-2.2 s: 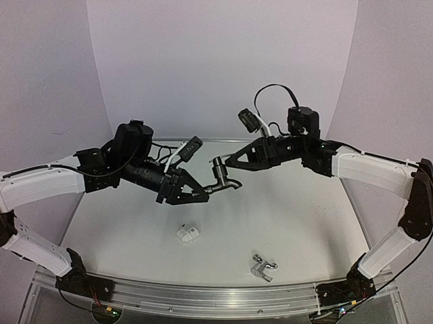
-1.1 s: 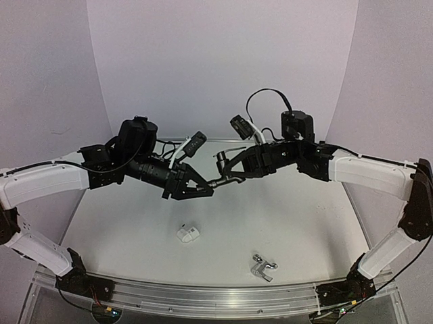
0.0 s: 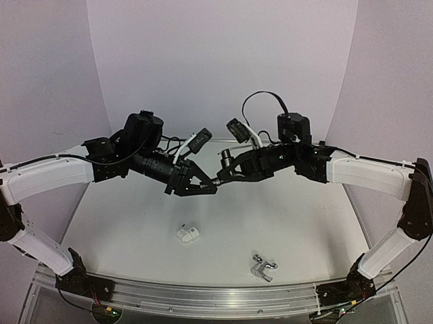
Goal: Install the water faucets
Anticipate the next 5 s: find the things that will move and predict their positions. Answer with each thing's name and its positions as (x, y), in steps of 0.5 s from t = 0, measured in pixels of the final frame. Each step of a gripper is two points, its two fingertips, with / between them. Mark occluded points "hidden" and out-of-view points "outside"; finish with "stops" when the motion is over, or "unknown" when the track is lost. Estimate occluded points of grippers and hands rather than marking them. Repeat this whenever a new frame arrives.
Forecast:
dark metal lever faucet: (229, 169) (229, 173) (230, 175) (234, 170) (247, 167) (254, 167) (255, 169) (256, 172) (257, 185) (253, 182) (256, 179)
white plastic elbow fitting: (188, 234) (188, 234) (188, 234) (188, 234) (188, 234) (188, 234) (188, 234) hidden (196, 234) (204, 203) hidden
robot's left gripper: (215, 187)/(216, 190) (215, 190)/(215, 193) (215, 191)/(215, 194) (212, 186)/(216, 196) (180, 203)/(196, 215) (175, 233)/(189, 254) (186, 231)/(192, 248) (191, 231)/(194, 241) (196, 228)/(200, 237) (202, 200)/(202, 206) (189, 202)/(196, 207)
robot's right gripper: (222, 177)/(219, 178) (222, 181)/(219, 181) (223, 186)/(221, 186) (223, 186)/(222, 185) (244, 175)/(245, 175) (248, 174)/(249, 175) (248, 175)/(249, 176) (250, 179)/(251, 179) (251, 192)/(251, 193) (249, 190)/(247, 190) (248, 183)/(249, 183)

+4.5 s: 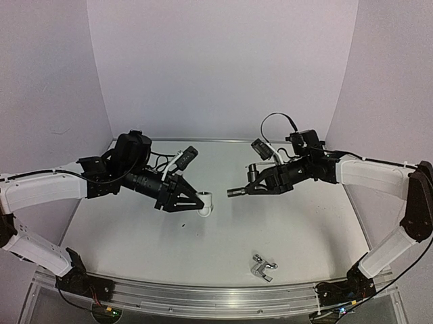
dark metal lever faucet: (253, 182) (256, 179) (258, 176) (258, 176) (258, 176) (258, 176) (258, 176) (258, 179) (257, 190) (250, 197) (244, 188)
white plastic elbow fitting: (204, 203) hidden hidden hidden hidden hidden hidden (198, 217) (203, 217) (199, 232) (198, 224)
robot's left gripper: (202, 199)/(202, 205) (187, 204)/(194, 209) (192, 212)/(199, 219) (181, 210)/(201, 227) (169, 220)/(192, 227) (178, 221)/(197, 228) (184, 221)/(197, 225) (188, 220)/(198, 225) (198, 219)/(200, 226) (194, 228)/(195, 241) (190, 213)/(192, 230)
robot's right gripper: (249, 190)/(247, 190) (249, 183)/(250, 182) (252, 184)/(254, 183) (252, 184)/(254, 183) (252, 184)/(254, 183) (252, 184)/(254, 183) (252, 184)/(254, 183) (252, 186)/(254, 186) (253, 200)/(252, 199) (246, 207)/(244, 206) (240, 200)/(239, 197)

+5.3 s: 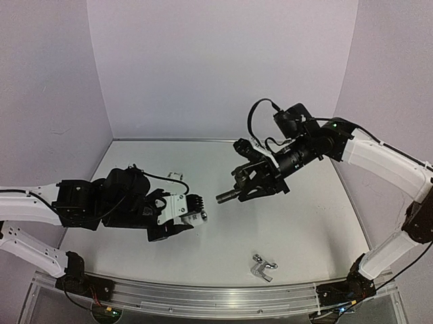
dark metal lever faucet: (240, 185) (234, 195) (231, 200) (228, 206) (225, 212) (222, 215) (221, 215) (219, 207) (219, 201) (218, 196) (217, 192)
white plastic elbow fitting: (194, 217) (194, 214) (198, 228) (198, 229) (198, 231) (197, 232) (196, 233) (195, 227) (194, 220) (192, 217) (191, 213)
robot's left gripper: (189, 210)/(191, 227) (191, 211)/(193, 226) (196, 224)/(195, 239) (197, 226)/(195, 241) (197, 229)/(195, 243) (197, 229)/(195, 243) (196, 229)/(194, 244) (194, 223)/(193, 238) (193, 217)/(193, 232) (190, 212)/(191, 228) (188, 206)/(190, 223)
robot's right gripper: (239, 196)/(236, 189) (236, 205)/(232, 196) (235, 210)/(230, 200) (229, 221)/(224, 212) (228, 223)/(223, 213) (228, 223)/(222, 214) (225, 227)/(220, 218) (223, 220)/(219, 211) (222, 215)/(219, 207) (219, 210)/(218, 204) (216, 205)/(216, 201)

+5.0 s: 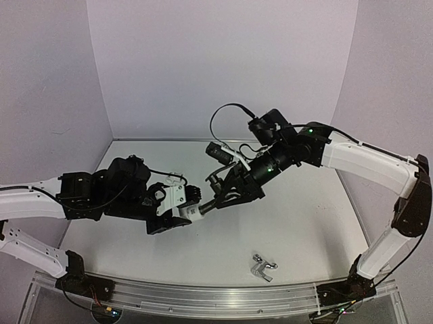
dark metal lever faucet: (217, 192) (217, 186) (217, 178) (218, 171) (218, 168) (219, 168) (221, 168) (227, 163) (239, 154) (247, 150) (250, 153)
white plastic elbow fitting: (191, 213) (189, 207) hidden (187, 184) (187, 182) (187, 181) (189, 181) (195, 176) (205, 169) (212, 166) (213, 171)
robot's left gripper: (187, 206)/(190, 222) (184, 198)/(188, 214) (183, 190)/(187, 206) (180, 181)/(185, 197) (180, 175)/(185, 190) (180, 177)/(185, 192) (182, 175)/(190, 194) (173, 168)/(190, 196) (167, 164)/(188, 177) (190, 168)/(196, 160) (204, 175)/(200, 163)
robot's right gripper: (216, 204)/(216, 200) (213, 197)/(214, 194) (212, 190)/(214, 188) (210, 182)/(211, 182) (210, 177)/(212, 178) (213, 175)/(214, 177) (215, 174)/(216, 176) (222, 168)/(223, 170) (235, 148)/(234, 146) (245, 163)/(243, 158) (246, 164)/(243, 158)

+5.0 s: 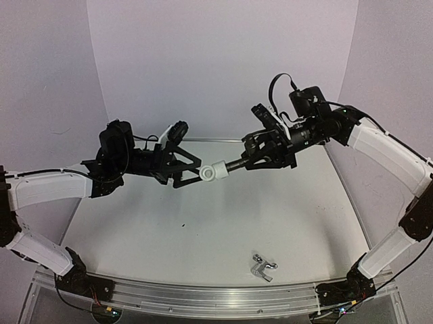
dark metal lever faucet: (250, 153) (248, 150) (245, 149) (239, 149) (234, 152) (231, 155) (234, 144) (238, 135) (236, 141) (235, 148) (232, 168)
white plastic elbow fitting: (213, 171) (212, 168) (209, 167) (203, 168) (199, 170) (196, 174) (198, 162) (199, 152) (199, 159) (198, 166) (201, 183)
robot's left gripper: (204, 175)/(200, 163) (206, 179)/(203, 168) (208, 176)/(205, 170) (202, 175)/(201, 173) (195, 175)/(200, 184) (193, 175)/(202, 194) (180, 162)/(198, 188) (193, 179)/(202, 185) (196, 173)/(201, 176) (196, 172)/(199, 176) (192, 183)/(197, 196)
robot's right gripper: (246, 164)/(243, 158) (244, 159)/(241, 153) (241, 160)/(238, 154) (235, 158)/(233, 154) (228, 160)/(227, 161) (227, 162)/(226, 166) (229, 149)/(227, 151) (232, 141)/(229, 142) (230, 152)/(227, 153) (230, 156)/(228, 158) (226, 176)/(224, 180)

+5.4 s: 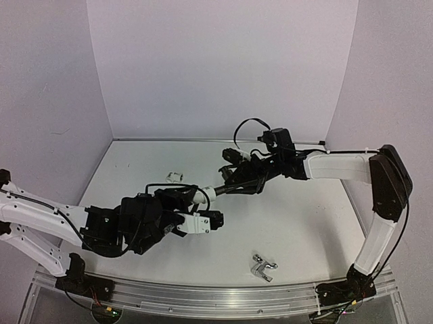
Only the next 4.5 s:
dark metal lever faucet: (229, 184) (230, 168) (241, 124) (239, 137) (237, 150) (235, 157) (231, 158) (228, 158) (227, 163) (227, 167)
white plastic elbow fitting: (203, 196) (201, 179) (206, 132) (204, 147) (202, 164) (200, 173) (198, 172) (196, 172) hidden hidden
robot's left gripper: (196, 188)/(197, 200) (197, 180)/(196, 209) (150, 133)/(179, 157) (172, 158)/(186, 155) (195, 165)/(196, 158) (197, 166)/(198, 160) (200, 168)/(200, 164) (193, 172)/(195, 175) (191, 176)/(195, 184) (192, 184)/(198, 196)
robot's right gripper: (227, 187)/(226, 192) (223, 167)/(223, 172) (236, 129)/(235, 133) (240, 130)/(239, 132) (234, 154)/(234, 155) (230, 161)/(230, 161) (229, 157)/(229, 157) (224, 163)/(224, 166) (223, 165)/(223, 169) (222, 174)/(222, 179)

